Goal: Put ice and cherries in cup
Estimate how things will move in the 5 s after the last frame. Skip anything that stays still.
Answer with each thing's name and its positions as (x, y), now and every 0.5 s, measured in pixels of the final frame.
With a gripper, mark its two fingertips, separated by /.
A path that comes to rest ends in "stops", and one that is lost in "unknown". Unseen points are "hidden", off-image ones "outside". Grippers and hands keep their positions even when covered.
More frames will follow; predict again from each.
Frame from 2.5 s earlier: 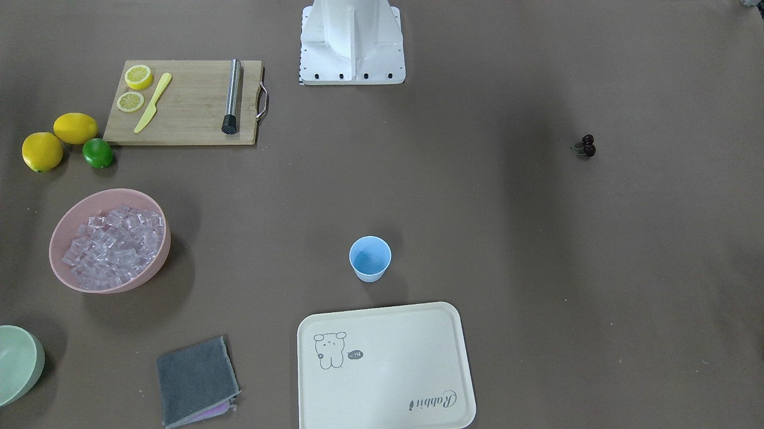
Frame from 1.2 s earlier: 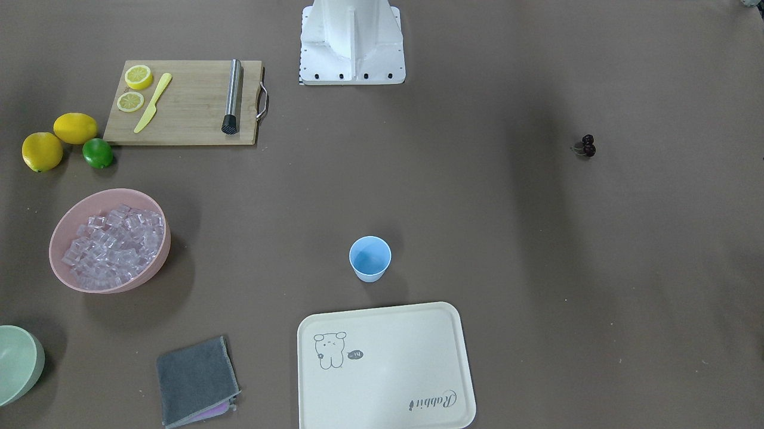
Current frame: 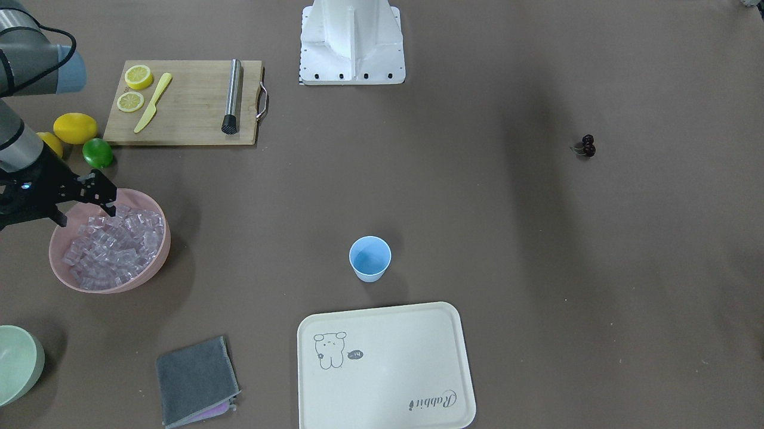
clear ice cube: (116, 218) (115, 219) (113, 220) (110, 221) (113, 224) (178, 229) (272, 229) (334, 235) (362, 244) (369, 255) (375, 263)
robot's right gripper: (112, 214)/(65, 223) (125, 217)/(85, 225) (123, 219)/(103, 223) (119, 219)/(105, 222) (120, 226)/(105, 228) (186, 228)/(170, 229) (285, 230)/(269, 228) (357, 241)/(343, 237) (370, 244)/(357, 241) (375, 244)/(357, 240) (361, 229)/(315, 225)

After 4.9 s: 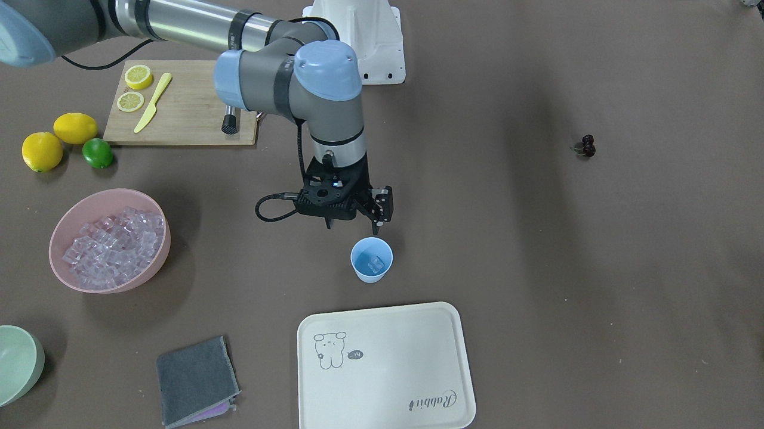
clear ice cube: (131, 237) (131, 237) (131, 237) (131, 237) (131, 237) (131, 237) (132, 237) (136, 235) (140, 234) (166, 234) (248, 238)
robot's right gripper: (368, 232)/(326, 227) (289, 234)/(241, 234) (179, 229)/(127, 236) (162, 234)/(109, 244) (141, 245)/(92, 250) (137, 246)/(104, 249) (151, 240)/(122, 244) (161, 238)/(133, 241) (154, 238)/(141, 240) (154, 231)/(142, 233) (233, 224)/(220, 224)

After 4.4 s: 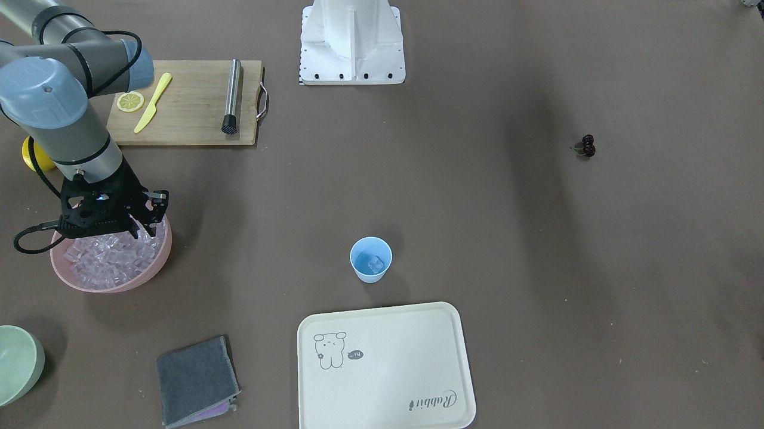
clear ice cube: (143, 232) (225, 237) (302, 241) (324, 249) (346, 256) (366, 263) stops
clear ice cube: (104, 241) (104, 241) (104, 241) (104, 241) (104, 241) (104, 241) (104, 241) (104, 241) (104, 241) (102, 243) (156, 242)
robot's right gripper: (153, 234)/(140, 236) (202, 223)/(189, 224) (321, 247)/(309, 244) (372, 258)/(361, 254) (384, 257)/(364, 250) (344, 246)/(300, 239) (209, 228)/(163, 226) (143, 225)/(97, 221) (125, 235)/(86, 229) (117, 243)/(91, 239) (118, 244)/(100, 242)

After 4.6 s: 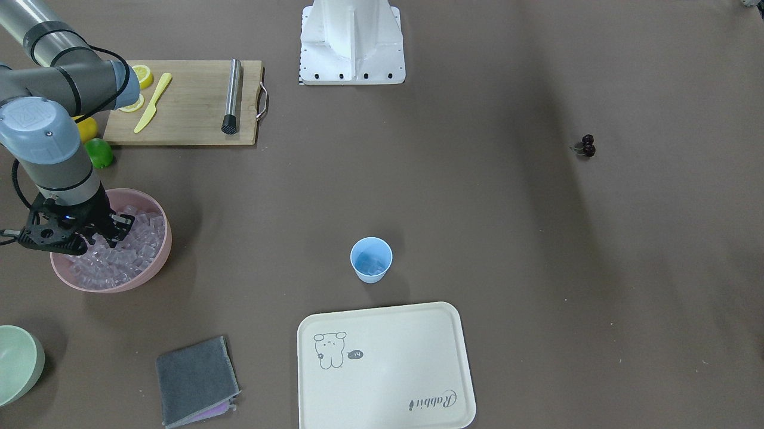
clear ice cube: (101, 243) (176, 241) (251, 239) (306, 237) hidden hidden hidden (377, 260) stops
robot's left gripper: outside outside outside outside outside outside outside (746, 177)/(708, 174) (636, 179)/(601, 176) (614, 156)/(582, 150) (602, 153)/(570, 147)
robot's right gripper: (113, 244)/(95, 241) (118, 241)/(100, 239) (189, 223)/(171, 219) (336, 252)/(320, 244) (376, 274)/(360, 267) (383, 265)/(362, 259) (353, 227)/(306, 215) (188, 207)/(133, 202) (17, 201)/outside outside outside

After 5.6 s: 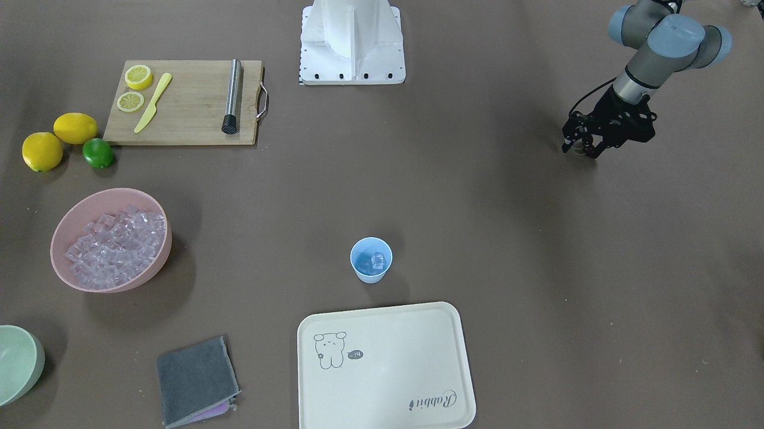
pair of dark cherries: (587, 145) (584, 146) (580, 148) (577, 150) (511, 179) (445, 208) (399, 231) (381, 245) (377, 256) (372, 266) (371, 269)
robot's left gripper: (588, 159)/(559, 153) (577, 158)/(566, 155) (583, 153)/(575, 151) (573, 162)/(564, 160) (520, 194)/(508, 192) (427, 222)/(413, 222) (391, 239)/(377, 239) (390, 246)/(376, 246) (380, 256)/(367, 256) (378, 252)/(354, 252) (429, 233)/(381, 231)

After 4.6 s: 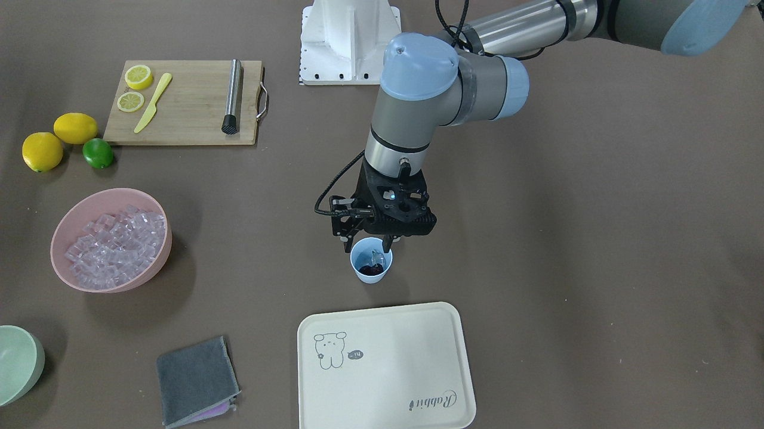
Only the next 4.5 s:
robot's left gripper: (382, 249)/(351, 248) (464, 227)/(417, 225) (630, 199)/(580, 193) outside/(735, 151) outside outside outside outside outside outside

